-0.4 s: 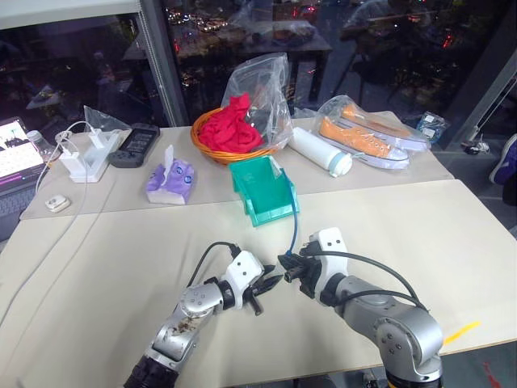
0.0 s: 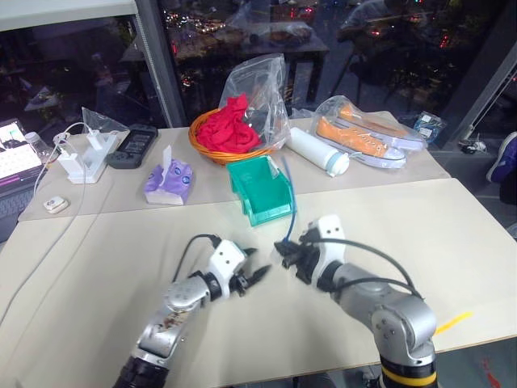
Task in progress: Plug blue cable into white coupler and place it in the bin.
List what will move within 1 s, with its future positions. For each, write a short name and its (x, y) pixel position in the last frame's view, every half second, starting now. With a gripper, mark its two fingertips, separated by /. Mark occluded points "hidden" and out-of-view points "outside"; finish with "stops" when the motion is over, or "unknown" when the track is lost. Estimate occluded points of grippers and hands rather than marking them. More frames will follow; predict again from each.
blue cable: (292, 203) (273, 133) (267, 158)
white coupler: (276, 255) (261, 190) (271, 201)
left gripper: (257, 250)/(271, 265) (216, 243)/(233, 257) (217, 246)/(235, 259)
right gripper: (275, 244)/(282, 242) (259, 179)/(266, 176) (258, 185)/(264, 183)

